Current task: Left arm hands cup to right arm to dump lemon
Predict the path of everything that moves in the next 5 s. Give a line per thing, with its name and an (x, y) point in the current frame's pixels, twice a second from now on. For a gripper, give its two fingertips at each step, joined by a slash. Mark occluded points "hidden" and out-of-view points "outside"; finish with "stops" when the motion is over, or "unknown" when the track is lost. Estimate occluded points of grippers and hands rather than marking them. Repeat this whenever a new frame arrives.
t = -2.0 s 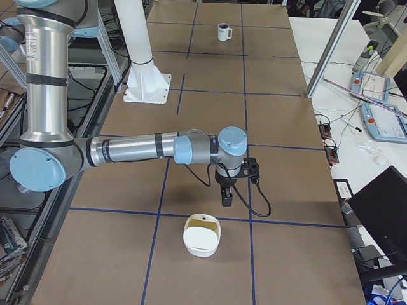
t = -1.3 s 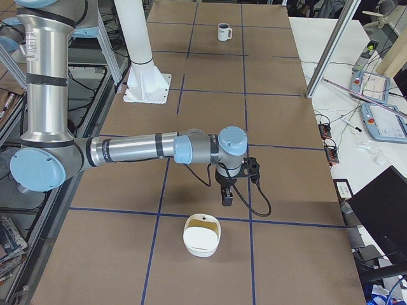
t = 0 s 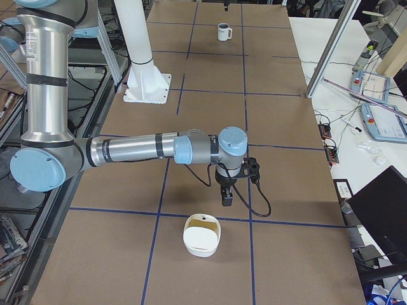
white mug: (224, 32) (224, 32) (224, 32) (224, 32) (224, 32) (229, 31) (235, 31) (239, 35) (241, 42) (244, 49) (242, 54)
robot's left gripper: (227, 8)/(226, 13) (227, 18)/(226, 23) (225, 22)/(224, 28) (225, 25)/(224, 29) (225, 27)/(224, 29) (225, 27)/(225, 27) (232, 26)/(232, 26) (241, 27)/(241, 27) (242, 37)/(242, 37) (240, 44)/(240, 44) (237, 48)/(238, 48)
robot's right gripper: (222, 182)/(225, 203) (222, 182)/(225, 203) (222, 182)/(225, 203) (222, 182)/(225, 203) (222, 182)/(225, 203) (224, 180)/(228, 201) (234, 167)/(244, 185) (244, 138)/(258, 151) (239, 113)/(255, 122) (236, 80)/(251, 87) (232, 63)/(245, 70)

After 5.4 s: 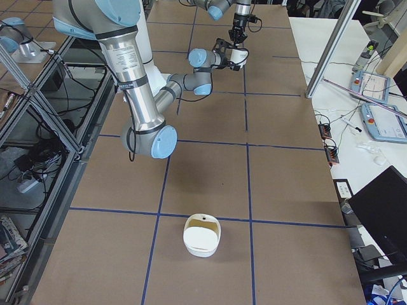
white mug: (238, 58) (236, 60) (234, 60) (232, 60) (231, 59) (231, 59) (233, 60) (238, 67) (253, 87) (242, 119) (228, 153)
robot's left gripper: (234, 51)/(235, 52) (231, 53)/(232, 53) (230, 53)/(230, 54) (227, 54)/(228, 54) (226, 53)/(226, 53) (225, 51)/(226, 52) (225, 39)/(235, 42) (230, 41)/(236, 46) (237, 32)/(236, 38) (238, 22)/(237, 28) (237, 21)/(237, 27)
robot's right gripper: (227, 61)/(240, 67) (225, 59)/(237, 65) (224, 59)/(236, 65) (224, 59)/(236, 65) (224, 59)/(236, 65) (225, 59)/(236, 64) (225, 60)/(235, 65) (233, 65)/(243, 71) (248, 86)/(256, 95) (245, 112)/(253, 123) (227, 145)/(234, 161)

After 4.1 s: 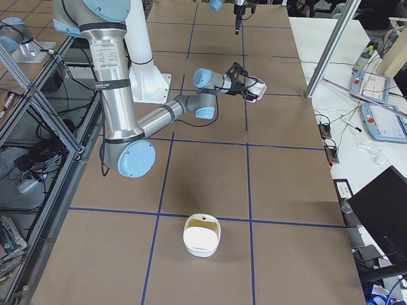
white mug: (255, 89) (241, 123) (226, 157) (211, 181) (202, 191) (203, 191) (204, 192) (205, 192) stops
lemon slice: hidden hidden hidden hidden (198, 190) hidden hidden (207, 210) hidden hidden hidden
robot's left gripper: (237, 30)/(236, 36) (238, 22)/(237, 28) (237, 21)/(237, 27) stops
robot's right gripper: (248, 89)/(257, 98) (243, 115)/(251, 126) (225, 150)/(231, 166) (205, 178)/(209, 199) (200, 178)/(201, 198) (204, 178)/(200, 194) (206, 180)/(202, 190) (208, 187)/(203, 189) (211, 188)/(207, 185) stops

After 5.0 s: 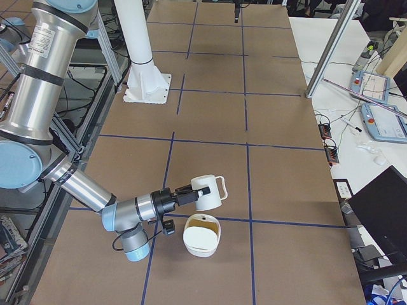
white mug: (207, 193) (216, 183) (225, 173) (234, 162) (245, 144) (257, 127) (258, 112) (253, 98) (249, 84) (245, 76) (240, 72)
robot's left gripper: (236, 19)/(235, 25) (236, 19)/(235, 25) (236, 19)/(235, 25) (236, 20)/(235, 26) (236, 20)/(235, 26) (236, 20)/(235, 26) (234, 26)/(232, 33) (235, 31)/(233, 38) (238, 35)/(238, 41) (237, 39)/(240, 43) (236, 44)/(240, 49)
robot's right gripper: (211, 189)/(207, 185) (211, 182)/(208, 185) (222, 167)/(218, 177) (235, 148)/(229, 162) (245, 135)/(240, 153) (257, 115)/(253, 136) (255, 106)/(261, 122) (248, 97)/(259, 106) (244, 83)/(252, 89) (242, 76)/(248, 82) (236, 71)/(241, 77)

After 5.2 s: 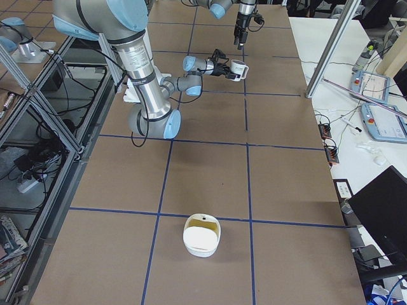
white mug: (238, 71) (237, 69) (236, 67) (235, 66) (235, 66) (235, 66) (236, 67) (239, 64) (247, 54) (255, 44) (246, 37)
robot's left gripper: (235, 47)/(239, 51) (233, 50)/(237, 55) (233, 54)/(237, 58) (232, 57)/(236, 61) (231, 60)/(233, 63) (231, 61)/(233, 62) (232, 62)/(232, 62) (234, 62)/(234, 62) (249, 55)/(249, 55) (253, 40)/(253, 40) (244, 26)/(245, 26)
robot's right gripper: (234, 71)/(240, 77) (233, 69)/(239, 75) (232, 66)/(237, 73) (231, 66)/(237, 72) (231, 66)/(237, 72) (231, 66)/(237, 72) (230, 67)/(236, 74) (230, 68)/(236, 74) (229, 67)/(235, 73) (235, 64)/(241, 71) (251, 76)/(258, 83)

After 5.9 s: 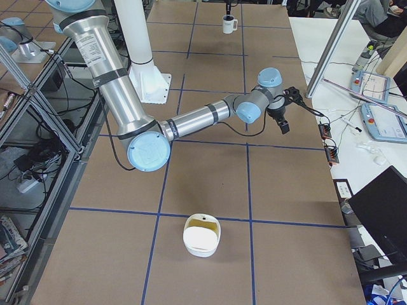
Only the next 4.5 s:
white mug: (229, 24) (227, 27) (225, 30) (223, 33) stops
robot's left gripper: (228, 21)/(228, 21) (226, 24)/(226, 24) (224, 29)/(224, 29) (223, 28)/(223, 30) (227, 9)/(224, 15) outside/(223, 1) outside stops
robot's right gripper: (275, 118)/(284, 132) (271, 127)/(279, 142) (266, 129)/(274, 144) (263, 134)/(270, 149) (253, 152)/(261, 169) (235, 168)/(239, 189) (226, 177)/(228, 198) (223, 179)/(225, 200) stops

